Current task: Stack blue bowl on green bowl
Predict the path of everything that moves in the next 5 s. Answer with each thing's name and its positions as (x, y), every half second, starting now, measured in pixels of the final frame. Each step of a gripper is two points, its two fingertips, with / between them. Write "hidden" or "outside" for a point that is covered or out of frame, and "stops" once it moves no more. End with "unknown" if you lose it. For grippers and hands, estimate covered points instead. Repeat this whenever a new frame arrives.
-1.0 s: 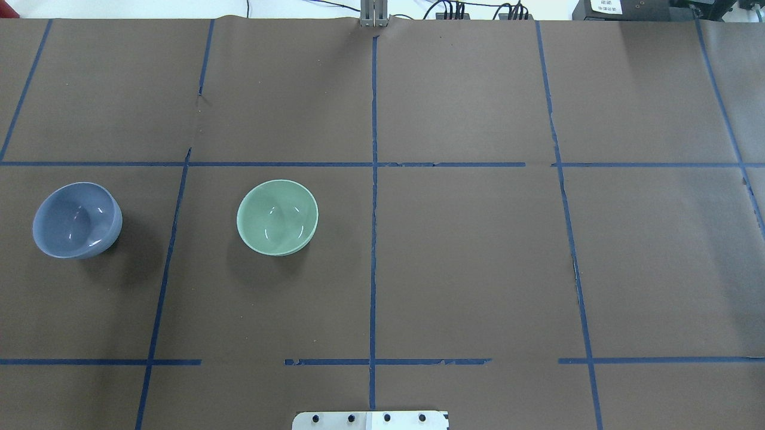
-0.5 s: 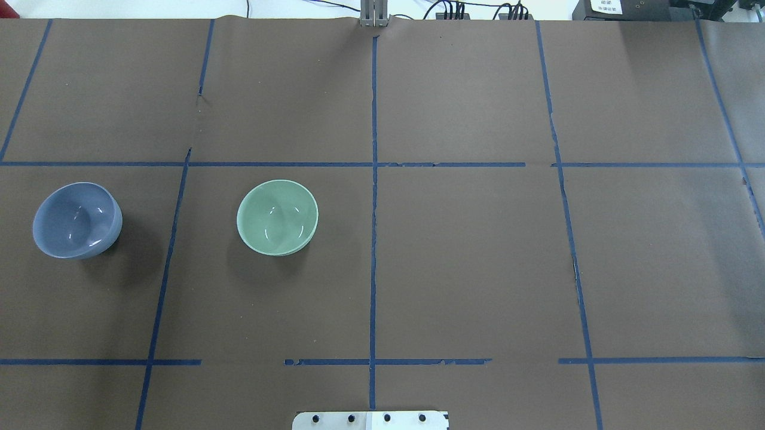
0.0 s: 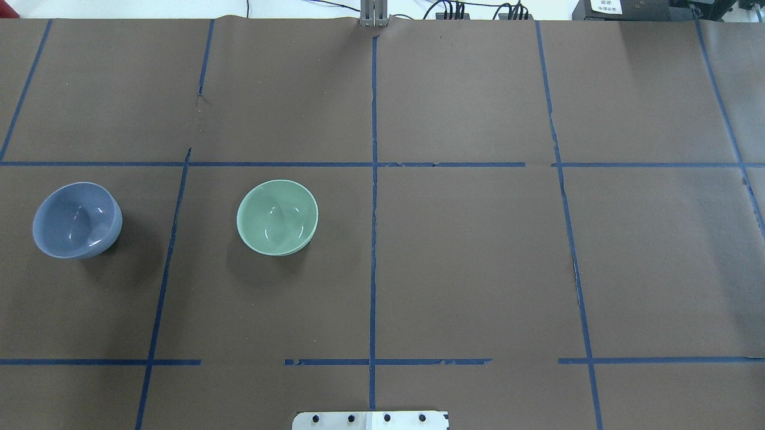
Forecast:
blue bowl: (78, 221) (78, 221) (78, 221) (78, 221) (91, 206) (109, 185) (123, 170) (182, 183) (243, 196) (274, 206) (276, 212)
robot's left gripper: outside outside outside/(29, 202) (18, 213)/(58, 210) (45, 213)/(47, 213) (50, 203)/(52, 203) (108, 168)/(110, 168) (196, 191)/(198, 190) (224, 216)/(226, 215) (233, 223)/(235, 222) (235, 228)/(238, 227)

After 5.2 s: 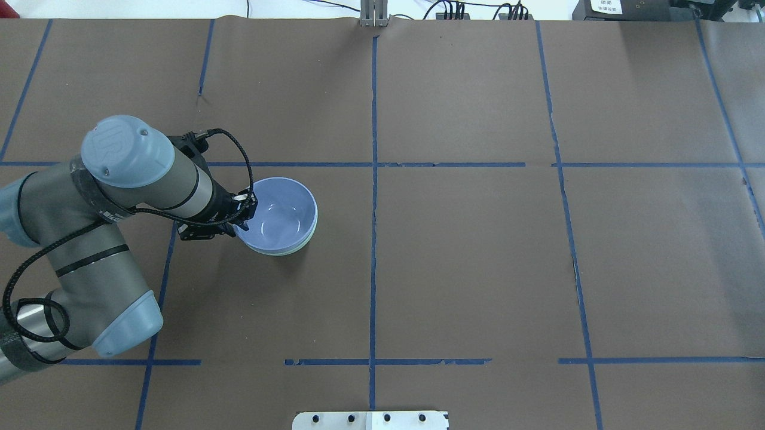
robot's left gripper: (232, 230)/(241, 226) (193, 222)/(238, 200) (56, 180)/(108, 172) outside outside outside stops

